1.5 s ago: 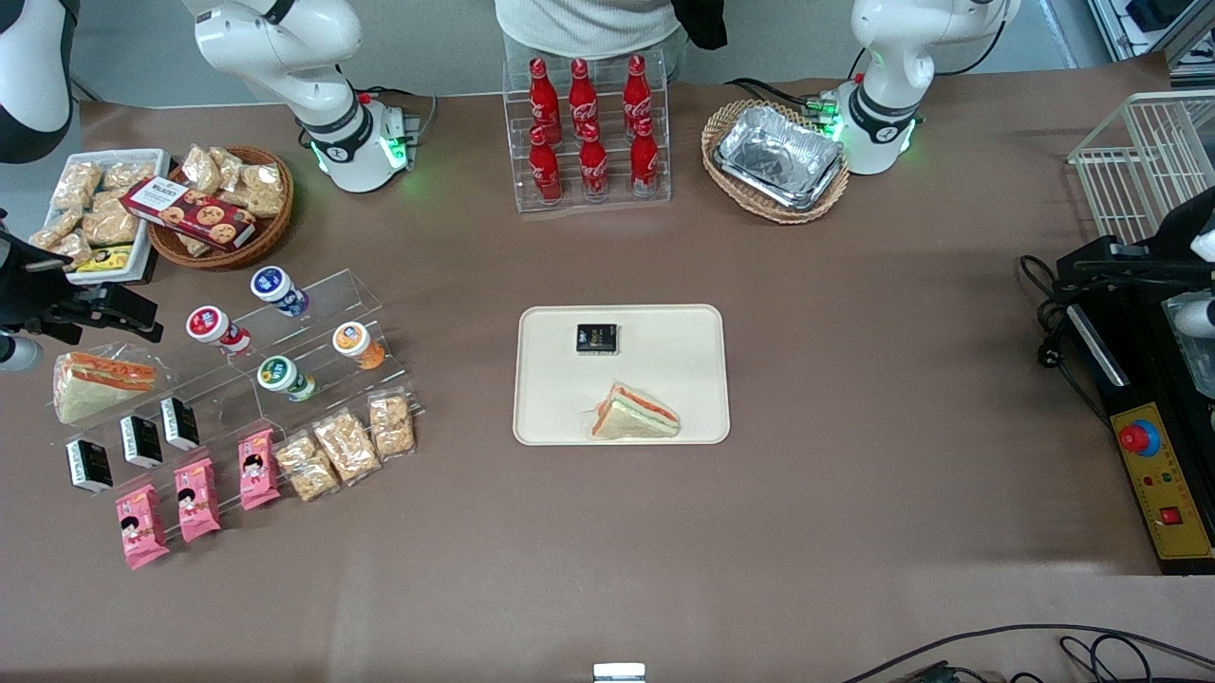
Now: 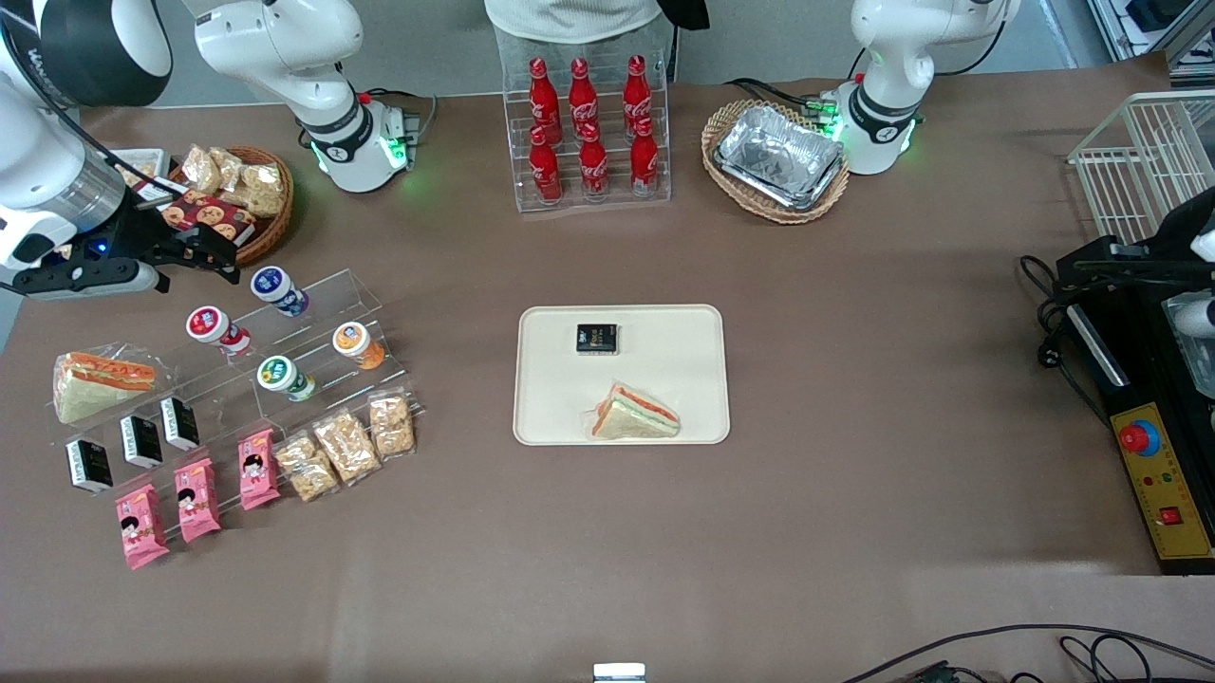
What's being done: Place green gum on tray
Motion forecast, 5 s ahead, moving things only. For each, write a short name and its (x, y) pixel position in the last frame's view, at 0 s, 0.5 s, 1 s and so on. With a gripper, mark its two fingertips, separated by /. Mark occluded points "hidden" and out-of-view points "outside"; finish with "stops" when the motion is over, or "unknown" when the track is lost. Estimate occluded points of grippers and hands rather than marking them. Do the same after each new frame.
green-lidded gum bottle: (285, 378) (285, 378) (285, 378) (285, 378) (284, 378) (275, 380) (218, 338) (325, 311) (469, 318) (516, 325) (536, 328)
gripper: (172, 287)/(235, 279) (187, 324)/(247, 317) (230, 368)/(285, 364) (257, 370)/(307, 367) (272, 373)/(302, 371) (260, 373)/(291, 371) (192, 326)/(229, 321) (319, 278)/(358, 279) (458, 300)/(492, 305) (504, 310)/(532, 314) (524, 318)/(551, 322)

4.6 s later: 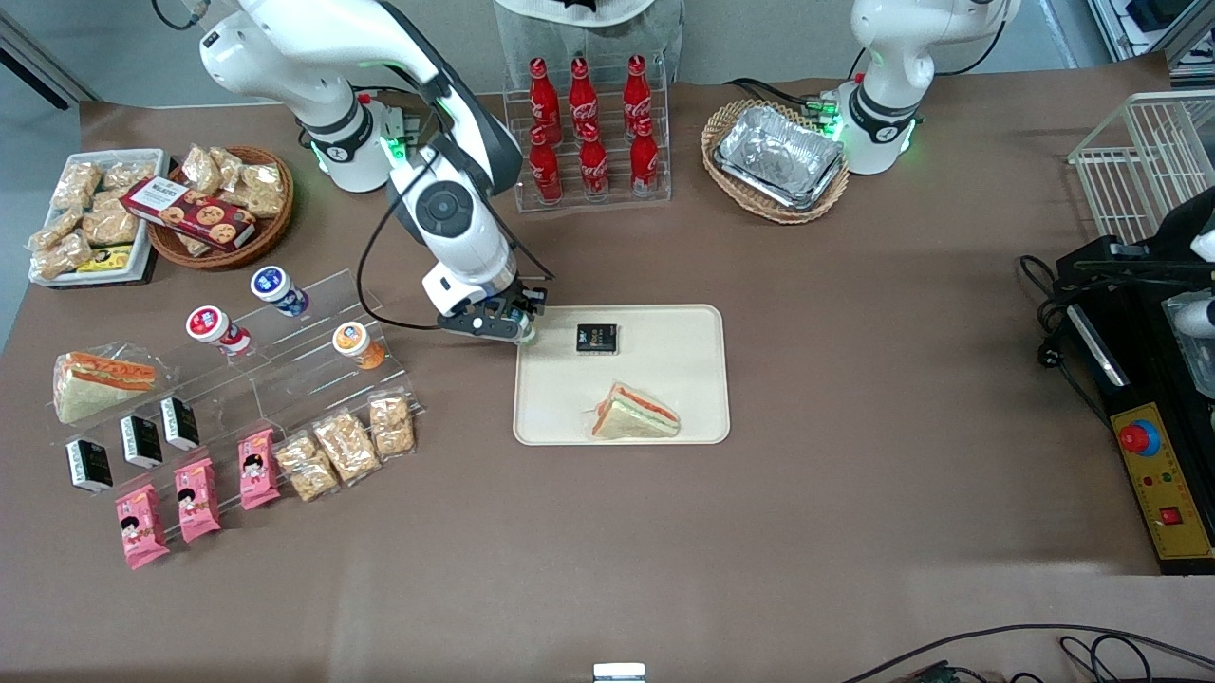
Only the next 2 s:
gripper: (505, 313)/(534, 316) (526, 318)/(553, 321) (523, 321)/(568, 326) (447, 320)/(502, 324) (229, 369)/(287, 361)

